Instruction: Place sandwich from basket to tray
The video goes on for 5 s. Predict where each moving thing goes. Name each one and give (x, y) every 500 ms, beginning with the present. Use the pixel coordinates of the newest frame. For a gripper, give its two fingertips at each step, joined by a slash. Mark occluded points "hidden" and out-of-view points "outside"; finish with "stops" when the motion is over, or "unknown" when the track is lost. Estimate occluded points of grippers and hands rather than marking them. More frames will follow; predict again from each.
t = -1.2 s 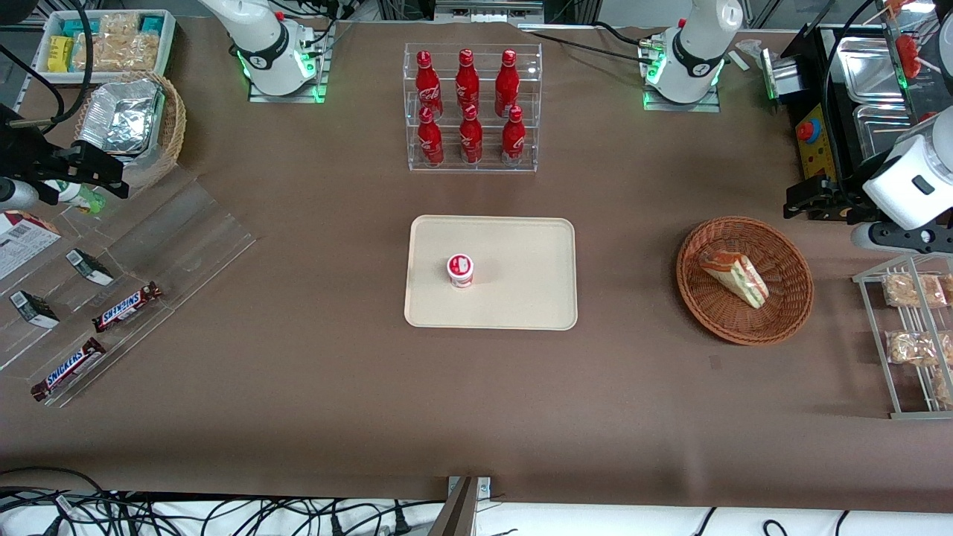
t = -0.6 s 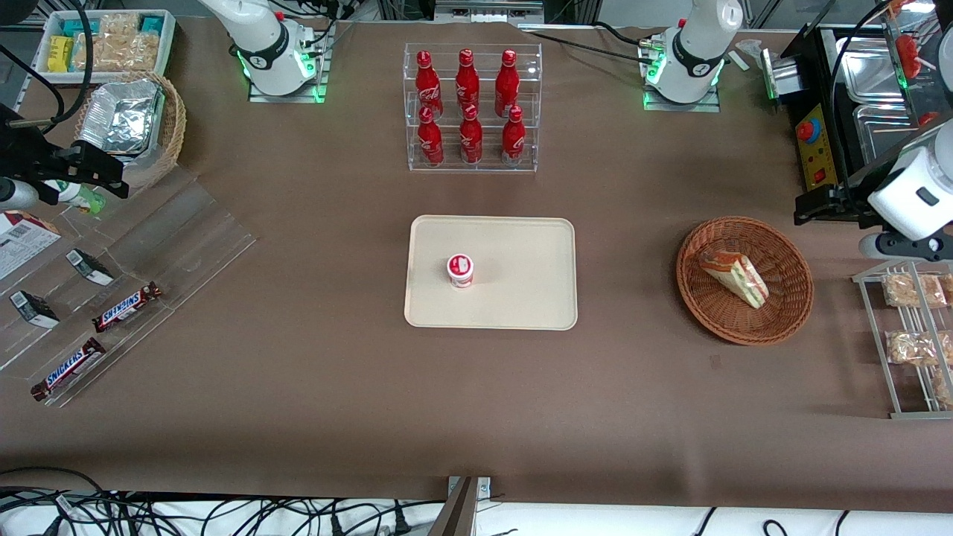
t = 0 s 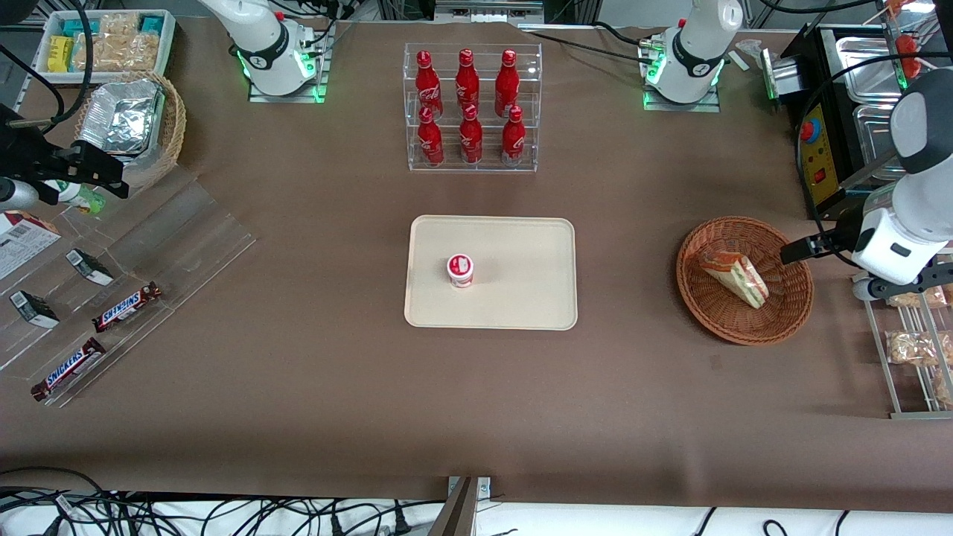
wrapped triangular sandwich: (736, 277) (736, 277) (736, 277) (736, 277) (736, 277) (736, 277) (736, 277) (748, 272) (772, 262) (756, 252) (699, 243)
gripper: (785, 258)/(834, 246) (761, 271)/(802, 249) (749, 278)/(782, 252) (733, 279)/(762, 254) (727, 283)/(754, 257) (723, 286)/(750, 260) (728, 279)/(740, 268) (745, 271)/(753, 264) (771, 259)/(779, 254) (771, 247)/(780, 245) (706, 233)/(716, 234)

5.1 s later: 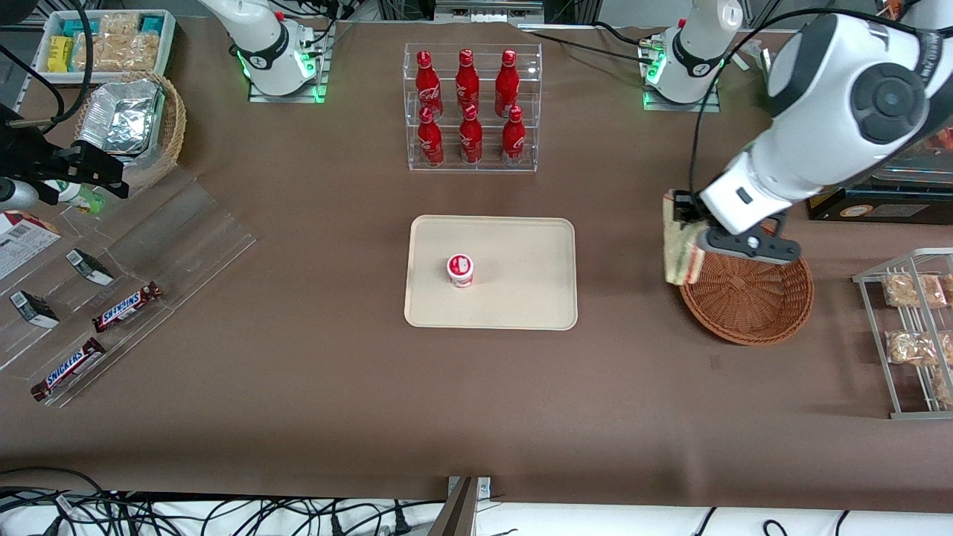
wrapped triangular sandwich: (683, 241) (618, 237) (577, 246) (550, 255) (540, 260) stops
gripper: (683, 226)/(693, 228) (619, 217)/(628, 220) (569, 232)/(578, 234) (544, 240)/(552, 241) (532, 249)/(540, 250) (528, 252)/(544, 253) (518, 262)/(559, 263) (534, 273)/(578, 267) (581, 289)/(629, 276) (635, 290)/(685, 274) (702, 273)/(756, 262)

